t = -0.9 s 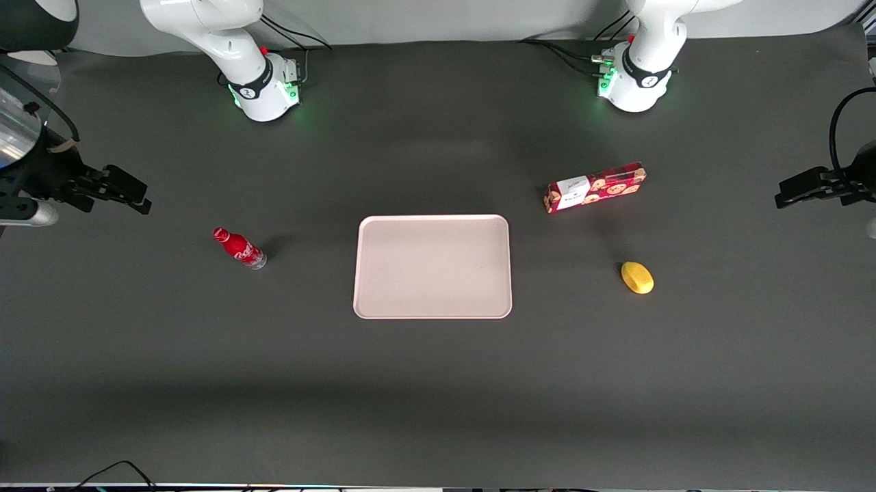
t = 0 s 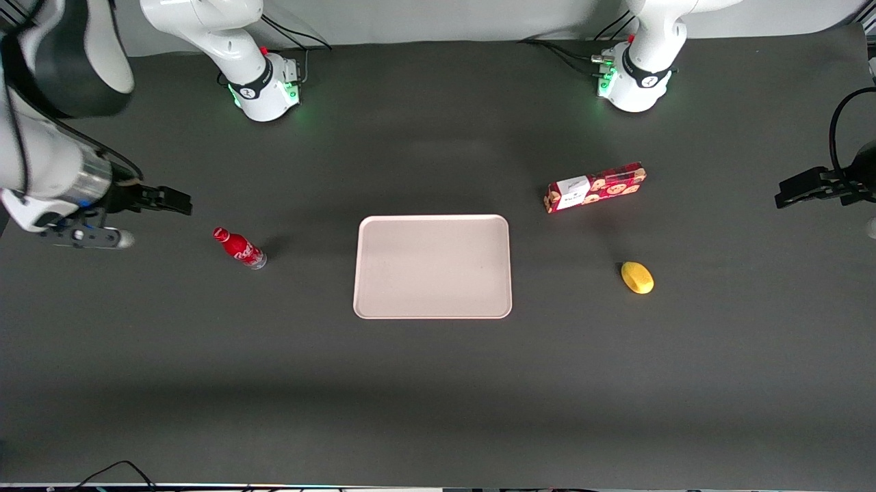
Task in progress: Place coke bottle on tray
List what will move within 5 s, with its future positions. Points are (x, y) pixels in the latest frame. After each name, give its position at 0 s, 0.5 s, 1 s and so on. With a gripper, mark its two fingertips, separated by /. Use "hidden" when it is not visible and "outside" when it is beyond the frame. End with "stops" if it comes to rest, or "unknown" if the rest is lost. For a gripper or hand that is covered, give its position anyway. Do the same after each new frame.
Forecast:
red coke bottle: (241, 249) (241, 249) (241, 249) (239, 249) (227, 243) (204, 204) (301, 193) (361, 244) (373, 261) stops
gripper: (145, 208)/(190, 211) (188, 231)/(227, 233) (204, 234)/(239, 236) (218, 236)/(230, 237) (196, 231)/(210, 232) (161, 180)/(178, 180) (277, 170)/(294, 173) (345, 226)/(358, 231) (365, 252)/(378, 258) (351, 249)/(381, 263) (225, 211)/(277, 222)

